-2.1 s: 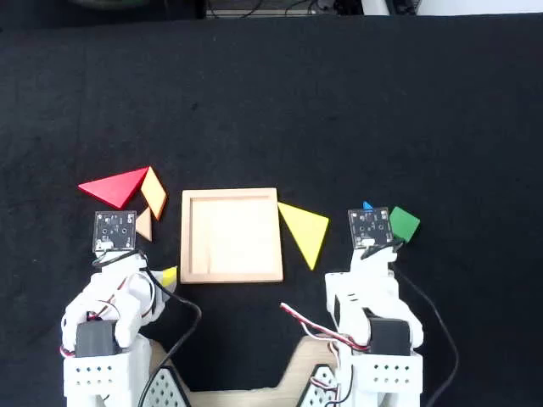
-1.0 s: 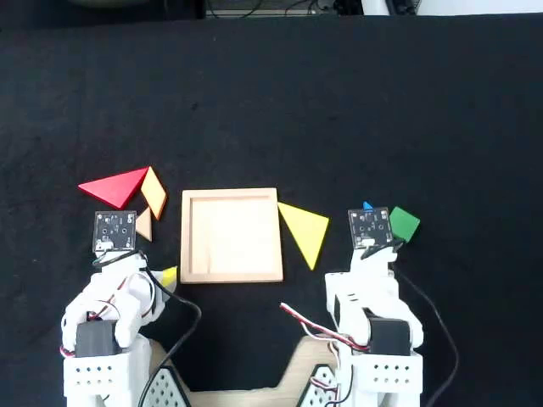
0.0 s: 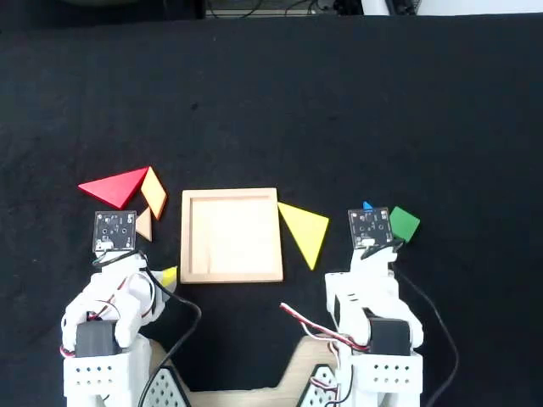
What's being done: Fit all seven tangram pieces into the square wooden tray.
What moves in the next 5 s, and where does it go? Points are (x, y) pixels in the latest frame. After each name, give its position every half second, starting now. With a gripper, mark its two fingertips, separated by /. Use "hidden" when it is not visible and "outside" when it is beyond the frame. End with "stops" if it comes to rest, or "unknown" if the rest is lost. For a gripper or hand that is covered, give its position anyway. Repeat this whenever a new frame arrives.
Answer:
left gripper: (176, 267)/(119, 261) (176, 267)/(119, 261) (176, 267)/(119, 261) (176, 262)/(118, 256) (175, 236)/(115, 232) (188, 229)/(134, 220) (205, 240)/(166, 220) (185, 228)/(143, 217) (144, 195)/(92, 203) (126, 198)/(98, 203) (144, 197)/(93, 203)
right gripper: (346, 259)/(372, 256) (346, 259)/(372, 256) (346, 259)/(372, 256) (346, 259)/(372, 256) (345, 246)/(373, 243) (327, 219)/(356, 214) (300, 215)/(320, 210) (299, 219)/(317, 212) (326, 198)/(357, 187) (326, 199)/(348, 193) (326, 200)/(352, 191)

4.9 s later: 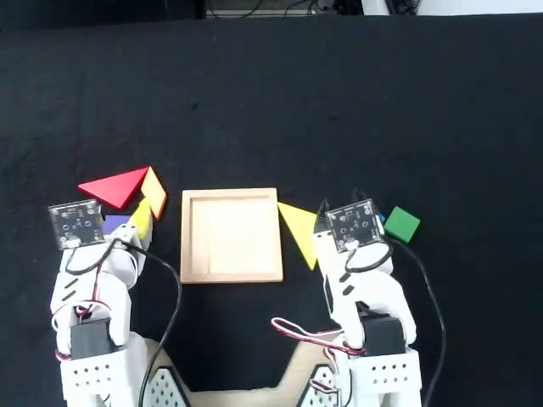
large yellow triangle: (305, 230) (305, 230) (305, 230) (305, 230) (305, 230) (305, 230) (306, 230) (307, 230) (305, 230) (294, 225) (279, 208)
square wooden tray: (231, 236) (231, 236) (231, 236) (231, 236) (231, 236) (231, 236) (231, 236) (231, 236) (229, 236) (222, 237) (218, 238)
left gripper: (148, 197)/(92, 203) (134, 196)/(95, 203) (140, 199)/(106, 203) (144, 201)/(111, 203) stops
right gripper: (326, 199)/(355, 189) (325, 201)/(345, 196) (327, 203)/(358, 193) (319, 201)/(353, 188) (307, 216)/(327, 199) (304, 230)/(315, 210) (301, 236)/(313, 213) (298, 238)/(312, 213) (297, 239)/(310, 214) (294, 234)/(306, 212) (296, 215)/(303, 201)

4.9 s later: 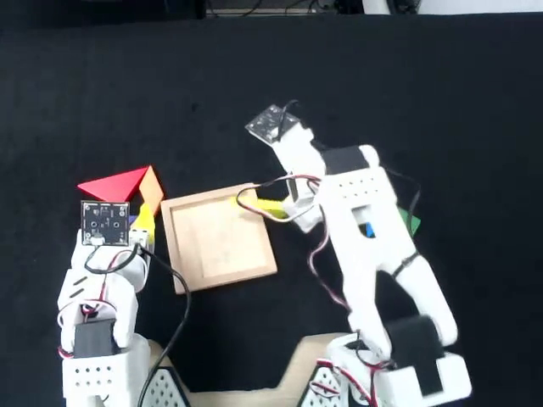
large yellow triangle: (278, 209) (283, 201) (287, 203) (285, 202) (287, 199) (289, 199) (288, 199) (286, 198) (287, 181) (275, 186) (221, 259)
square wooden tray: (218, 238) (218, 238) (218, 238) (218, 238) (218, 238) (218, 238) (218, 238) (218, 238) (213, 248) (210, 255) (210, 255)
left gripper: (145, 203)/(115, 204) (146, 203)/(115, 204) (146, 203)/(115, 204) (146, 203)/(115, 204) (146, 203)/(115, 204) (146, 203)/(115, 204) (146, 203)/(115, 204) (146, 203)/(115, 204) (146, 203)/(115, 204) (132, 208)/(101, 211) (76, 233)/(46, 241)
right gripper: (296, 215)/(303, 202) (294, 215)/(304, 197) (288, 222)/(300, 195) (277, 218)/(290, 192) (280, 213)/(293, 188) (281, 214)/(296, 189) (280, 213)/(294, 190) (278, 208)/(289, 189) (289, 193)/(296, 175) (285, 198)/(289, 181) (233, 265)/(234, 247)

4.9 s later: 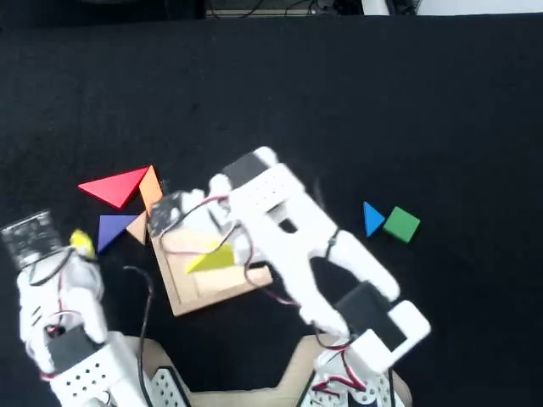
large yellow triangle: (222, 259) (216, 261) (213, 263) (214, 269) (216, 282) (216, 290) (217, 289) (233, 275) (264, 243) (261, 242) (259, 242)
square wooden tray: (210, 255) (210, 255) (209, 256) (209, 256) (209, 259) (210, 266) (211, 266) (225, 255) (262, 220) stops
left gripper: (76, 231)/(46, 239) (75, 240)/(47, 247) (75, 246)/(48, 251) (75, 246)/(48, 251) (76, 246)/(48, 251) (76, 246)/(48, 251) (76, 246)/(48, 251) (76, 246)/(48, 251) (76, 246)/(48, 251) (76, 246)/(48, 251) (105, 235)/(61, 240)
right gripper: (234, 264)/(235, 247) (230, 271)/(230, 250) (224, 261)/(221, 239) (215, 245)/(211, 225) (213, 244)/(210, 226) (216, 224)/(214, 207) (218, 225)/(221, 210) (240, 209)/(244, 196) (294, 183)/(299, 170) (297, 185)/(308, 173) (311, 179)/(329, 167)

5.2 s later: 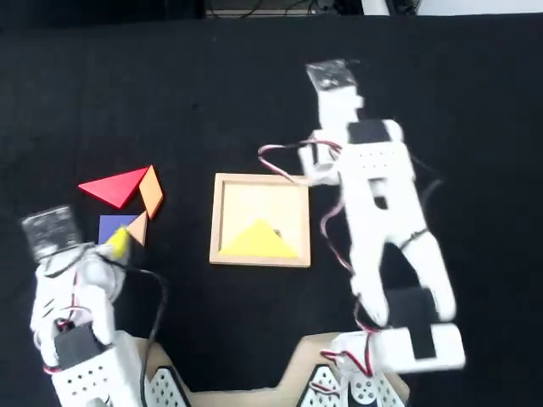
large red triangle: (116, 187) (116, 187) (116, 187) (116, 187) (116, 187) (117, 186) (118, 180) (118, 178) stops
left gripper: (124, 227)/(70, 233) (124, 221)/(79, 216) (124, 215)/(88, 200) (125, 209)/(98, 183) (124, 213)/(109, 176) (121, 223)/(110, 176) (126, 215)/(116, 170) (126, 209)/(117, 169) (126, 201)/(116, 167) (127, 205)/(116, 167) (127, 208)/(116, 167)
right gripper: (321, 174)/(341, 163) (324, 192)/(347, 181) (328, 209)/(352, 200) (332, 227)/(358, 219) (333, 220)/(356, 212) stops

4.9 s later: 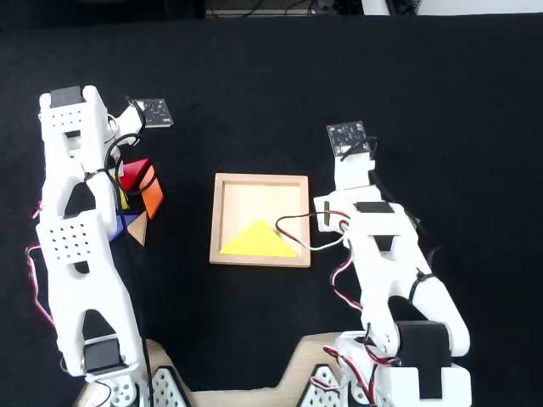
large red triangle: (117, 176) (115, 172) (112, 158) (127, 133) (156, 103) (190, 160) (223, 217) (238, 235) (240, 229) stops
left gripper: (127, 209)/(116, 167) (128, 204)/(116, 166) (118, 177)/(111, 152) (135, 148)/(126, 129) (170, 123)/(154, 103) (202, 167)/(187, 157) (235, 211)/(220, 210) (245, 225)/(233, 221) (239, 210)/(226, 204) (228, 224)/(210, 226) (221, 237)/(203, 242)
right gripper: (333, 220)/(356, 212) (333, 220)/(356, 212) (333, 220)/(356, 212) (341, 217)/(365, 210) (355, 212)/(378, 207) (374, 211)/(398, 208) (394, 209)/(418, 210) (399, 208)/(422, 209) (396, 207)/(419, 208) (393, 206)/(416, 207) (391, 205)/(414, 206)

